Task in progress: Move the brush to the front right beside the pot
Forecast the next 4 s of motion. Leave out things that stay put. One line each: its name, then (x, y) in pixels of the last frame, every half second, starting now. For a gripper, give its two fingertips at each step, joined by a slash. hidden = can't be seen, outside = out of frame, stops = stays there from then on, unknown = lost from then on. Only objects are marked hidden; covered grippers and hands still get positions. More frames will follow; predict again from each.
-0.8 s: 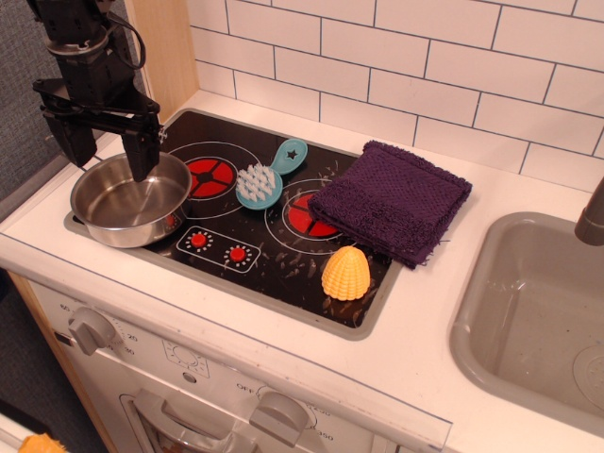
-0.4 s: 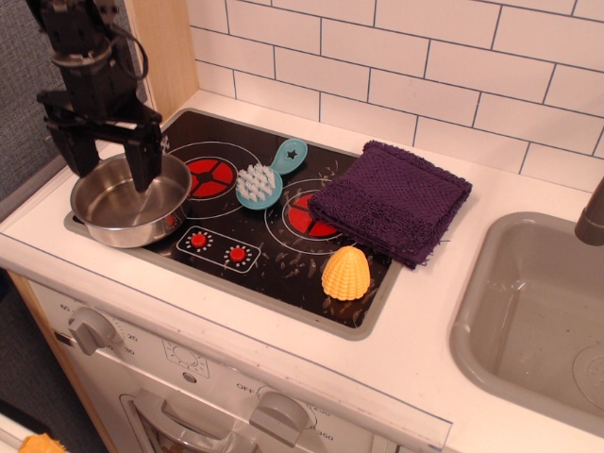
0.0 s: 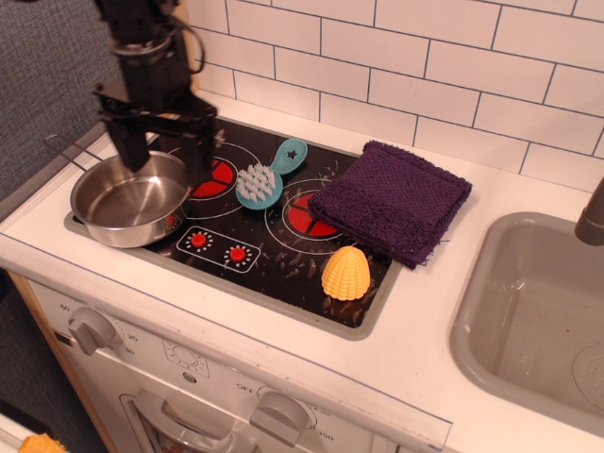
teal scrub brush: (270, 176) (270, 176) (265, 173) (259, 170) (242, 158) (209, 209) (198, 247) (204, 259) (212, 261)
black robot gripper: (135, 171)/(198, 185) (211, 161)/(271, 178) (222, 173)/(276, 189) (215, 190)/(265, 204) (195, 185)/(248, 198) (162, 238)/(215, 253) (149, 279)/(206, 298) (158, 282)/(215, 310) (165, 272)/(223, 308)

